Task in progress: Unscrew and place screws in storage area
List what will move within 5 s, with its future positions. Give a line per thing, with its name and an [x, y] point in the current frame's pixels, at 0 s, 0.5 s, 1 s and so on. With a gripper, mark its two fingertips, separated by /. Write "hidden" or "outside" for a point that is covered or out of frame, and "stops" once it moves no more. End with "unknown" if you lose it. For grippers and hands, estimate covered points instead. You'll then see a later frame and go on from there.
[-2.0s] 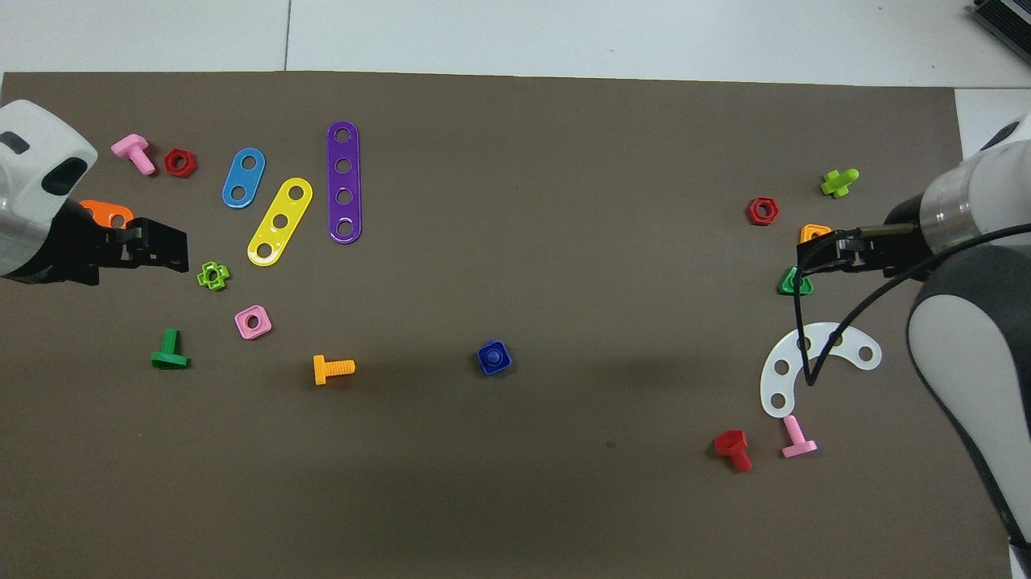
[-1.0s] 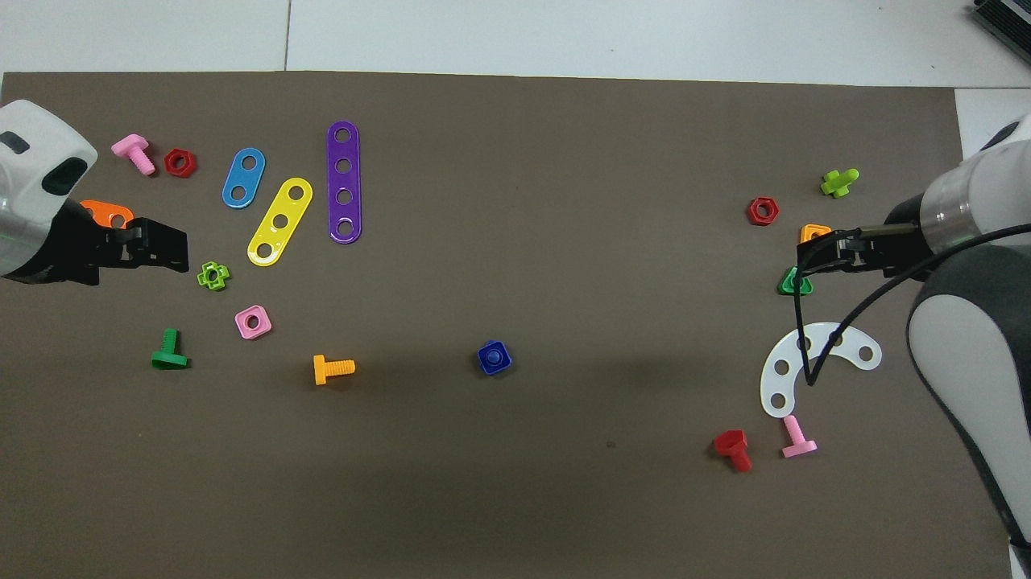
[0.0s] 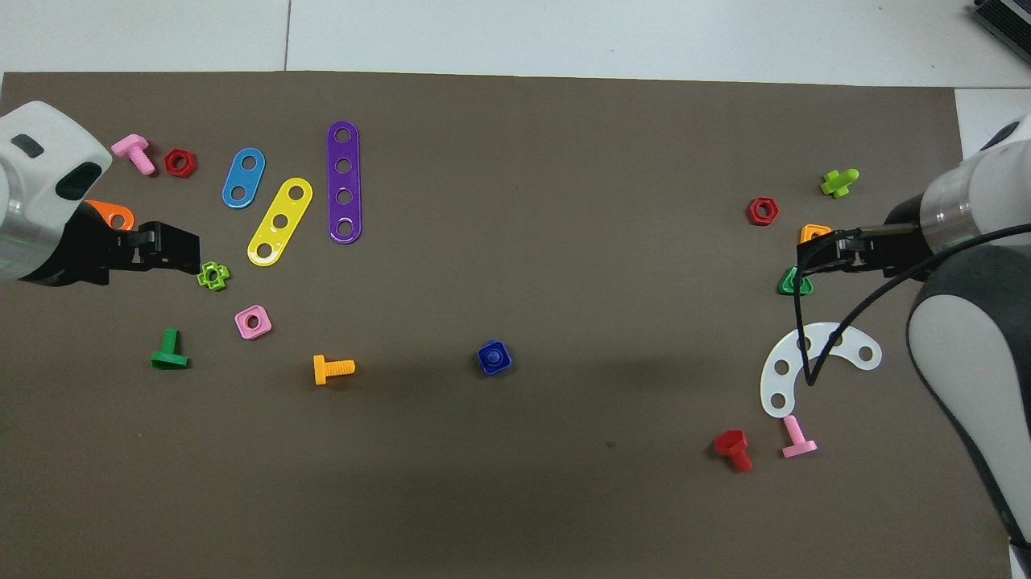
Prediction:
robot's left gripper: [190, 261]/[104, 272] [208, 267]/[125, 275] [269, 273]/[191, 279] [301, 282]/[225, 288] [454, 290]/[386, 299] [516, 305]/[458, 316] [513, 333]/[465, 341] [515, 346]/[471, 352] [511, 345]/[474, 351] [506, 345]/[478, 350] [508, 340]/[480, 345]

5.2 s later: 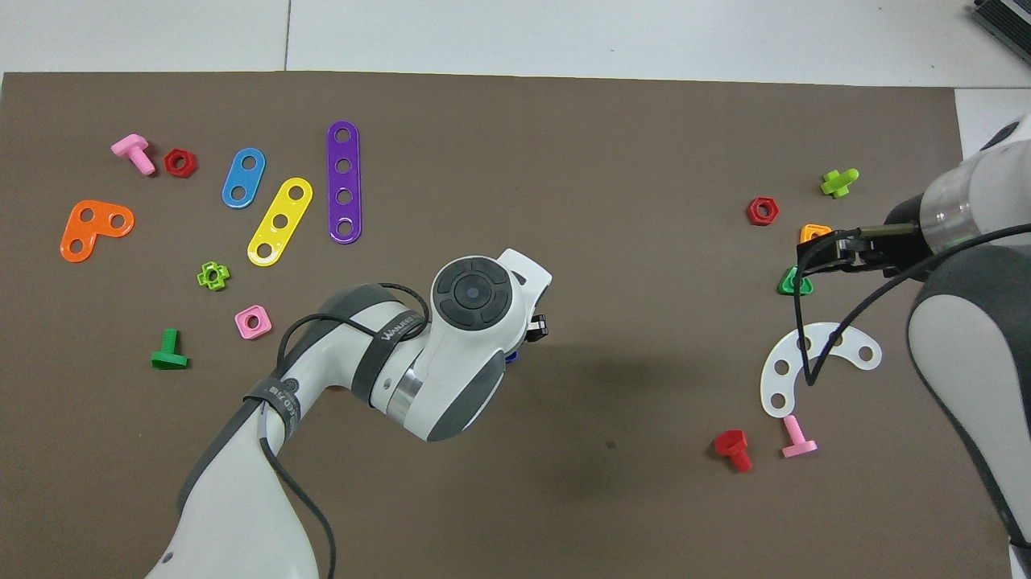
blue square nut: hidden [375, 269] [355, 279] [334, 297] stops
blue triangular-head screw: [501, 349] [501, 349] [501, 349] [501, 349] [501, 349] hidden hidden hidden hidden hidden [707, 253]
robot's left gripper: [514, 334]/[486, 340] [469, 284]/[437, 292] [358, 251]/[328, 255] [347, 293]/[319, 295] [345, 275]/[288, 276] [263, 250]/[190, 256] [239, 246]/[159, 255] [214, 244]/[129, 252] [208, 243]/[123, 251] [141, 229]/[49, 244] [92, 228]/outside
robot's right gripper: [884, 267]/[805, 268] [884, 267]/[805, 268] [849, 270]/[770, 272] [728, 307]/[654, 307] [610, 344]/[543, 343] [541, 362]/[485, 362] [531, 349]/[483, 351] [524, 349]/[490, 351] [518, 339]/[506, 340] [642, 273]/[630, 273] [714, 253]/[703, 252]

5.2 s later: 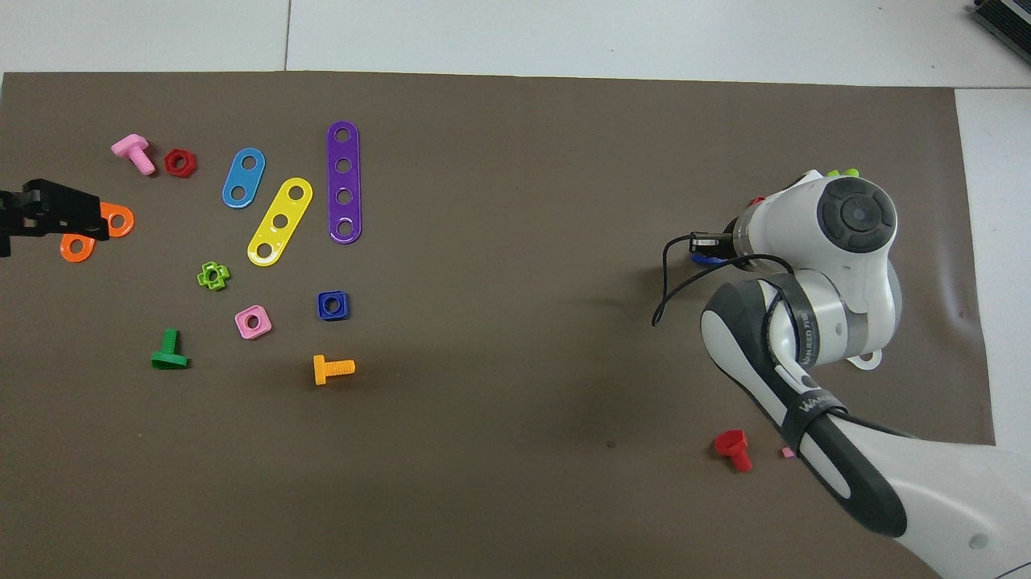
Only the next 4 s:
robot's right gripper: [720, 253]/[709, 252] [725, 255]/[712, 254] [764, 246]/[706, 241] [827, 240]/[755, 234] [935, 225]/[851, 221] [932, 247]/[848, 242] [921, 266]/[840, 261] stops

